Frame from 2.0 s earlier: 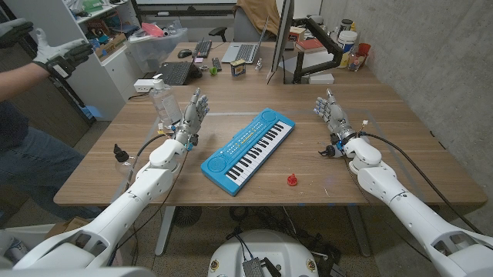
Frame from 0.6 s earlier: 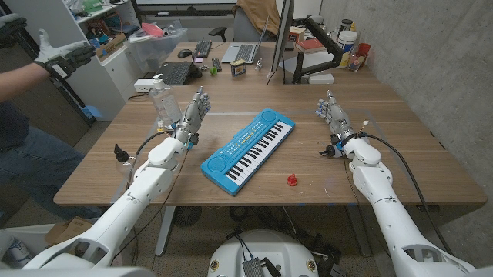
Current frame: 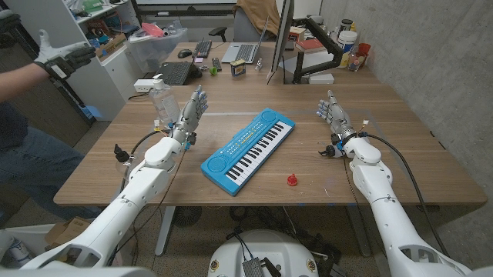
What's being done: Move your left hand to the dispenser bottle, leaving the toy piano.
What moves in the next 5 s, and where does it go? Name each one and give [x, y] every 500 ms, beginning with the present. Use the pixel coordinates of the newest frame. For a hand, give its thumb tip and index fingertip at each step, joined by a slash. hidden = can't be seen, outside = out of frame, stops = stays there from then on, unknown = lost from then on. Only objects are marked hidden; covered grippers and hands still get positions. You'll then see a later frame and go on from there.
left robot hand: [200, 85]/[204, 92] [198, 84]/[202, 90] [195, 83]/[199, 88] [193, 80]/[196, 86] [189, 77]/[192, 83] [185, 76]/[188, 81] [180, 75]/[184, 79] [175, 75]/[178, 78] [172, 75]/[173, 78] [169, 77]/[169, 78] [167, 78]/[165, 77]
gloved human hand on the right: [42, 30]/[88, 42] [42, 31]/[88, 43] [42, 31]/[88, 43] [42, 30]/[87, 43] [40, 28]/[85, 41] [39, 27]/[84, 40] [39, 27]/[84, 39] [38, 25]/[83, 37] stops

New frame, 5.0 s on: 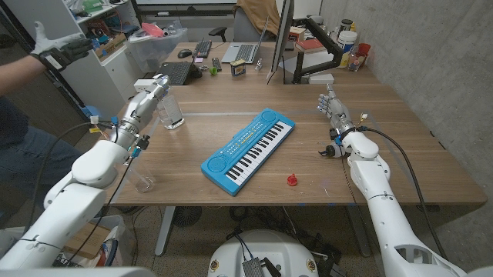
left robot hand: [167, 78]/[165, 77] [167, 82]/[163, 76] [167, 86]/[162, 76] [163, 89]/[159, 78] [159, 92]/[156, 81] [156, 95]/[153, 83] [153, 97]/[150, 84] [150, 100]/[146, 86] [147, 102]/[143, 87] [149, 105]/[142, 90] [152, 109]/[141, 92]
right robot hand: [329, 84]/[320, 95] [330, 82]/[320, 94] [329, 81]/[320, 92] [327, 81]/[318, 92] [325, 81]/[316, 92] [323, 81]/[314, 92] [323, 80]/[314, 91] stops

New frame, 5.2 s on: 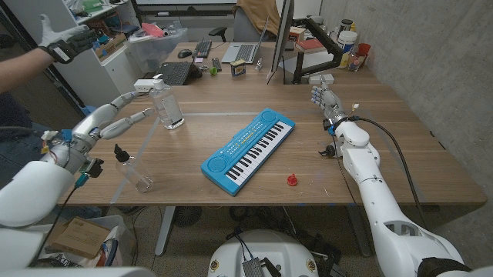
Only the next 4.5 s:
left robot hand: [153, 110]/[140, 93] [152, 115]/[137, 97] [150, 121]/[135, 101] [145, 124]/[128, 103] [140, 127]/[121, 104] [136, 129]/[116, 106] [134, 129]/[114, 106] [135, 132]/[116, 110] [137, 136]/[119, 114] [139, 139]/[122, 119]

